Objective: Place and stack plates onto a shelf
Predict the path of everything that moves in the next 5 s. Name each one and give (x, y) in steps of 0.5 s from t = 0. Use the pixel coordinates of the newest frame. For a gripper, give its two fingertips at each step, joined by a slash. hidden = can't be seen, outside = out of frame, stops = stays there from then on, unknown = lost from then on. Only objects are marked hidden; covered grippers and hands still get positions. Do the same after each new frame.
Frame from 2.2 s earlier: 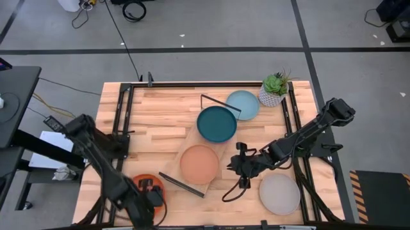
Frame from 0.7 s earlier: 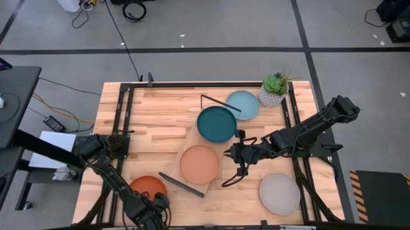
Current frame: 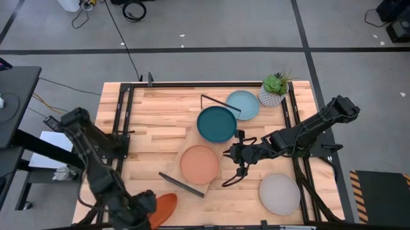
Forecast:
red-orange plate: (158, 212) (177, 178) (193, 128) (208, 121) (215, 126) stops
light gray plate: (279, 194) (279, 194) (279, 194) (279, 194) (279, 194) (279, 194) (279, 194) (279, 194) (279, 194) (279, 194) (267, 194)
robot's left gripper: outside (153, 220)/(153, 220) (185, 154)/(185, 154) (194, 141)/(194, 141) (199, 139)/(199, 140) (201, 135)/(200, 136) (204, 131)/(203, 134) (192, 149)/(191, 151) stops
robot's right gripper: (224, 155)/(224, 153) (223, 157)/(224, 155) (231, 166)/(231, 165) (236, 164)/(236, 164) (236, 163)/(236, 163) (236, 162)/(236, 162) (236, 162)/(236, 162) (237, 163)/(237, 163) (265, 177)/(265, 177) (268, 181)/(267, 177) (266, 178)/(266, 178)

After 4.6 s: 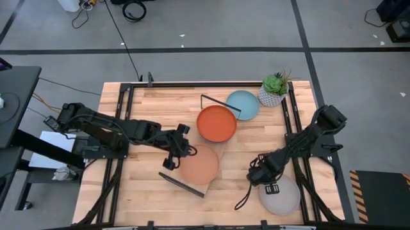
light gray plate: (279, 194) (264, 194) (248, 182) (232, 169) (217, 157) (210, 155) (202, 156) (195, 158) (197, 159) (198, 160) (199, 162)
robot's left gripper: (191, 150)/(190, 152) (196, 149)/(195, 151) (210, 153)/(206, 158) (211, 154)/(206, 157) (207, 161)/(205, 163) (202, 165)/(200, 166) (190, 162)/(190, 164) (187, 163)/(186, 165) (189, 166)/(187, 168) (190, 164)/(189, 167) (191, 165)/(187, 172)
robot's right gripper: (268, 181)/(267, 176) (264, 176)/(264, 176) (247, 152)/(247, 152) (238, 146)/(238, 146) (227, 144)/(227, 144) (224, 131)/(224, 129) (232, 140)/(231, 137) (226, 156)/(226, 153) (225, 157)/(225, 154) (225, 158)/(225, 154) (226, 162)/(226, 159)

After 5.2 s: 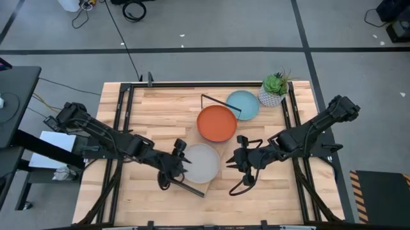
robot's left gripper: (191, 163)/(188, 170) (188, 147)/(187, 156) (188, 146)/(187, 155) (181, 140)/(181, 148) (180, 152)/(177, 159) (180, 158)/(177, 165) (178, 159)/(175, 166) (177, 161)/(174, 168) (178, 159)/(174, 166) (178, 152)/(175, 159) (178, 154)/(175, 161)
robot's right gripper: (227, 166)/(227, 163) (224, 171)/(224, 168) (216, 178)/(216, 175) (215, 178)/(214, 175) (222, 178)/(222, 175) (223, 179)/(222, 175) (222, 178)/(221, 175) (222, 178)/(221, 175) (225, 173)/(225, 170) (214, 164)/(215, 161) (223, 160)/(223, 157)

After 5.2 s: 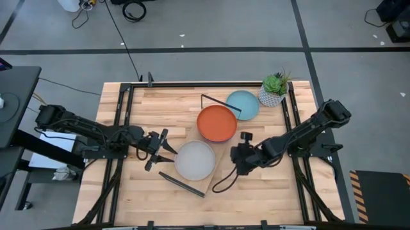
light blue plate: (242, 105) (242, 105) (242, 105) (242, 105) (242, 105) (242, 105) (242, 105) (242, 107) (244, 115) (247, 125) (245, 137)
robot's left gripper: (178, 154)/(174, 161) (177, 155)/(174, 162) (177, 155)/(174, 162) (175, 161)/(172, 167) (174, 164)/(170, 171) (173, 164)/(170, 171) (175, 161)/(171, 168) (175, 161)/(171, 168) (175, 161)/(171, 168) (173, 165)/(168, 172) (173, 166)/(168, 173)
robot's right gripper: (232, 153)/(233, 150) (243, 140)/(244, 137) (248, 127)/(249, 124) (242, 115)/(243, 113) (234, 114)/(235, 112) (242, 118)/(243, 116) (242, 121)/(245, 116) (241, 125)/(243, 120) (243, 135)/(244, 131) (244, 140)/(244, 139) (241, 155)/(241, 155)

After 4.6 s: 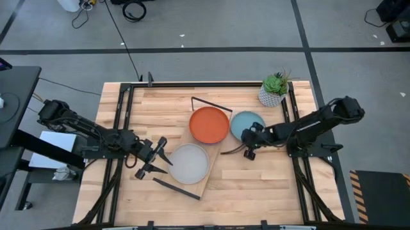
light blue plate: (248, 127) (245, 140) (241, 142) (225, 148) (207, 156) (197, 160) (194, 163) (190, 165) stops
robot's left gripper: (173, 166)/(168, 173) (173, 166)/(168, 173) (173, 165)/(168, 173) (173, 165)/(169, 173) (168, 162)/(163, 170) (157, 155)/(152, 163) (162, 153)/(157, 161) (163, 153)/(158, 161) (164, 155)/(160, 162) (165, 156)/(161, 163) (168, 153)/(165, 161)
robot's right gripper: (243, 142)/(243, 142) (241, 156)/(241, 155) (238, 160)/(238, 160) (227, 175)/(227, 175) (209, 185)/(209, 185) (199, 180)/(199, 180) (198, 180)/(198, 180) (201, 182)/(200, 180) (201, 182)/(200, 179) (206, 175)/(205, 171) (208, 170)/(207, 167)

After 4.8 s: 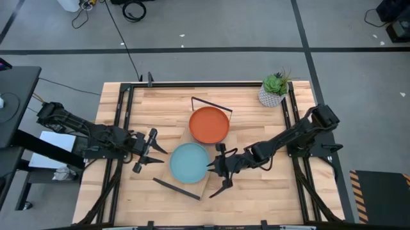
robot's left gripper: (168, 154)/(164, 162) (168, 154)/(165, 161) (168, 148)/(166, 156) (166, 147)/(165, 155) stops
robot's right gripper: (208, 170)/(207, 167) (216, 168)/(215, 165) (234, 147)/(233, 145) (252, 134)/(252, 132) (266, 126)/(265, 124) (263, 132)/(262, 130) (260, 134)/(260, 133) stops

